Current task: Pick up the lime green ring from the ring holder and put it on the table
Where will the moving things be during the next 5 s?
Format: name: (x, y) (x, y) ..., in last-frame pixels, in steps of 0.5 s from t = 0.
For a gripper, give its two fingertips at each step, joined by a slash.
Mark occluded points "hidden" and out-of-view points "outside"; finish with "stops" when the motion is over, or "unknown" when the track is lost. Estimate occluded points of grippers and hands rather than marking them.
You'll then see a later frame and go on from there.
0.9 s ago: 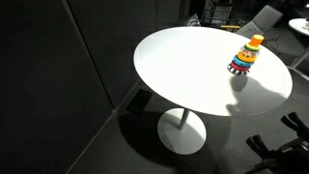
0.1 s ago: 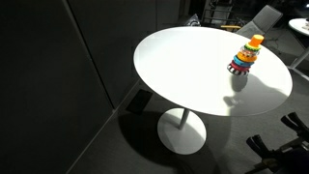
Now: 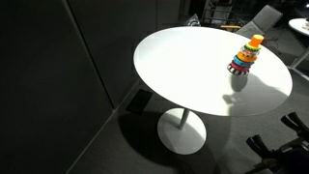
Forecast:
gripper: outside outside outside outside/(284, 2) (299, 8)/(274, 8) (280, 25)/(259, 24) (272, 36)/(252, 36) (269, 42)/(250, 42) (265, 47)/(247, 47) (260, 49)/(247, 49) (259, 45)/(246, 45)

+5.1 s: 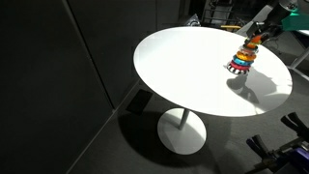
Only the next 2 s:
lime green ring: (254, 41) (246, 44) (238, 48) (230, 50) (228, 51)
gripper: (259, 44)/(246, 44) (263, 30)/(250, 30) (270, 26)/(253, 24) (274, 30)/(254, 29) (281, 34)/(260, 33)

